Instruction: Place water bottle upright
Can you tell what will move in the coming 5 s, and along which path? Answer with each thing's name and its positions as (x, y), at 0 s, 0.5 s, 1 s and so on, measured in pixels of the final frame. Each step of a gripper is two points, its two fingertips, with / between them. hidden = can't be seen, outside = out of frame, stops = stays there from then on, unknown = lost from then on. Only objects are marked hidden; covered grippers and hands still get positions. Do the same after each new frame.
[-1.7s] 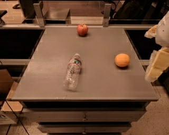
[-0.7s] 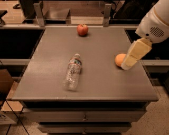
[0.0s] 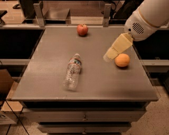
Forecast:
clear plastic water bottle: (73, 73) (73, 73) (73, 73) (73, 73) (73, 73) (73, 73) (73, 73) (73, 73) (73, 73) (73, 71) (73, 69)
robot gripper: (106, 59)/(127, 30) (90, 58)/(111, 31) (75, 57)/(96, 32) (65, 57)/(87, 33) (63, 59)/(87, 39) (61, 62)/(86, 46) (60, 66)/(86, 51) (60, 68)/(85, 55) (60, 69)/(83, 60) (62, 67)/(80, 58) (63, 64)/(78, 57)

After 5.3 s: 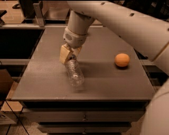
clear plastic water bottle: (73, 68) (71, 61) (68, 54) (66, 49) (66, 46) (64, 42) (62, 40) (63, 40) (63, 41) (64, 40) (66, 40)
robot gripper: (64, 63)/(76, 56) (61, 55)/(72, 48) (57, 48)/(68, 39) (55, 44)/(66, 33) (55, 43)/(62, 28) (53, 42)/(56, 23) (52, 42)/(52, 21) (53, 43)/(53, 22) (54, 45)/(53, 23) (55, 44)/(57, 22) (57, 42)/(61, 21)

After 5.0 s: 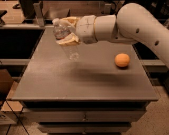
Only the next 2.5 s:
clear plastic water bottle: (66, 40) (68, 41) (69, 42) (70, 45) (71, 48) (72, 50)
robot gripper: (57, 42)/(61, 21) (59, 43)/(64, 21) (61, 45)/(67, 23) (62, 47)/(68, 26) (64, 54)/(71, 27) (65, 60)/(72, 26)

